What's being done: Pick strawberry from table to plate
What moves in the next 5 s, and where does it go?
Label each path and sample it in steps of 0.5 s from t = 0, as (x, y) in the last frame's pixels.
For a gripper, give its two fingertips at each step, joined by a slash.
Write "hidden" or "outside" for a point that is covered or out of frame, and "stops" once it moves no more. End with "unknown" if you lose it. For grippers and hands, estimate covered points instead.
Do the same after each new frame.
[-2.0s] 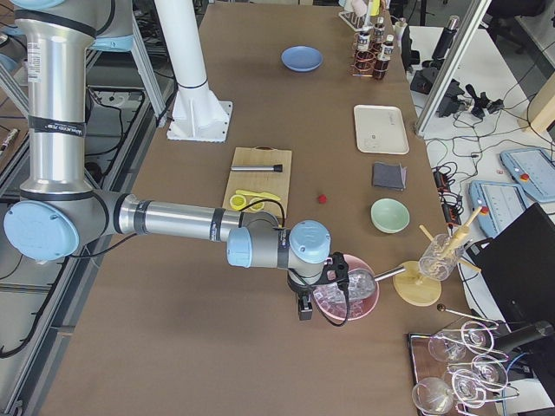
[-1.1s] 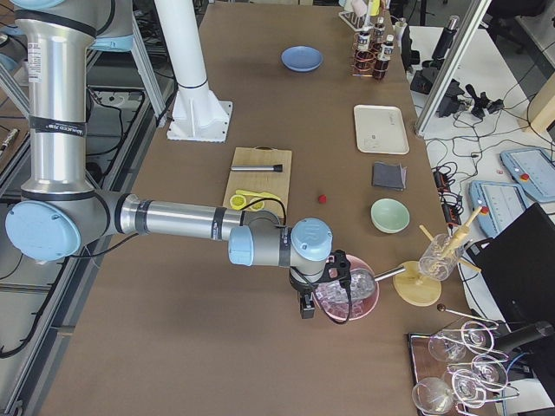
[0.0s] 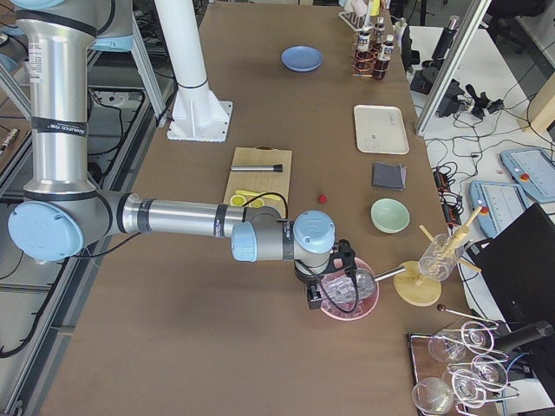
blue plate: (302, 58) (302, 58) (302, 58) (303, 59) (310, 63) (317, 67) (318, 85) (314, 111) (311, 125) stops
right black gripper: (316, 309)/(316, 301) (323, 279)/(323, 272) (322, 251)/(322, 245) (322, 246)/(322, 240) (322, 244)/(322, 238) (322, 243)/(322, 236) (324, 238)/(324, 232) (326, 231)/(326, 225) (330, 215)/(330, 209) (329, 203)/(329, 197) (326, 205)/(326, 198)
left black gripper: outside (313, 16)/(313, 12) (309, 35)/(309, 31) (304, 50)/(304, 47) (311, 54)/(311, 52) (318, 59)/(318, 56) (319, 75)/(319, 72) (314, 99)/(314, 96) (312, 108)/(312, 105) (313, 102)/(313, 97) (314, 97)/(314, 92)

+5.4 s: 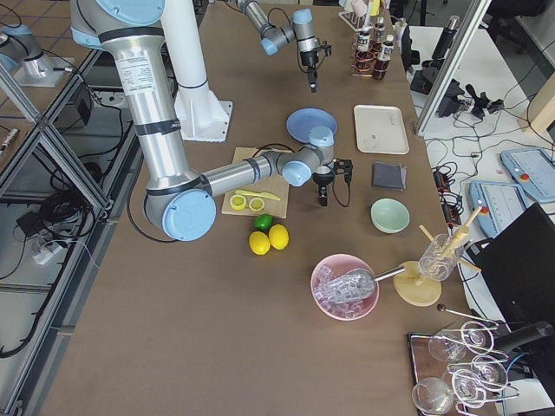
small red strawberry: (322, 199) hidden hidden (321, 122) (317, 124) (310, 127) stops
right black gripper: (323, 206)/(323, 199) (325, 191)/(323, 187) (324, 165)/(321, 162) (322, 137)/(320, 134) (317, 127)/(315, 124) (311, 130)/(309, 126) (322, 136)/(321, 131) (336, 143)/(335, 138) (343, 192)/(343, 186) (339, 248)/(339, 241) (335, 291)/(335, 283)
left black gripper: (314, 93)/(314, 88) (322, 68)/(322, 63) outside outside outside outside outside outside outside outside outside

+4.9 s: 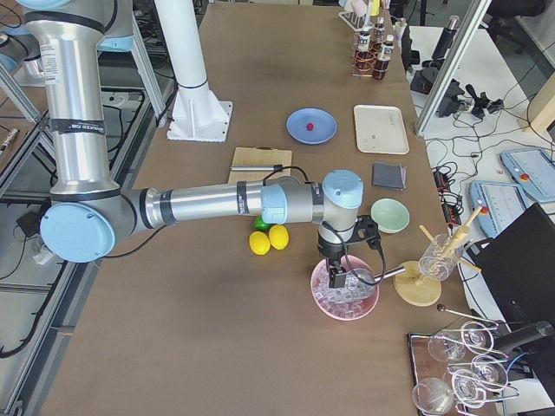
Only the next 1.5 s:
right black gripper: (337, 288)/(337, 280) (328, 297)/(328, 290) (319, 307)/(319, 299) (310, 315)/(310, 308)

